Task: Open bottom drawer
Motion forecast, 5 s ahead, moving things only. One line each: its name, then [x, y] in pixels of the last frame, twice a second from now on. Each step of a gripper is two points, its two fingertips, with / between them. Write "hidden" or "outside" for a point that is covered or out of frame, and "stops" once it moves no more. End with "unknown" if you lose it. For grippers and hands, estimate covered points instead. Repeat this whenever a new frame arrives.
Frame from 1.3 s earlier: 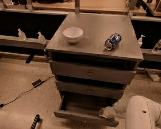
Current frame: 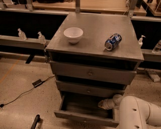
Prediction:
robot gripper: [98, 104]/[98, 106] [100, 109]/[100, 110] [102, 113]/[102, 114] [103, 116]/[103, 118] [103, 117]/[103, 119] [103, 117]/[103, 119] [103, 117]/[103, 119] [103, 117]/[103, 119] [103, 117]/[103, 119] [103, 117]/[103, 119] [103, 114]/[103, 119]

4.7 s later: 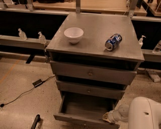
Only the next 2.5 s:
robot gripper: [103, 117]/[103, 119] [104, 113]/[103, 119] [105, 108]/[103, 121] [105, 109]/[103, 121] [103, 112]/[102, 120] [102, 114]/[101, 118]

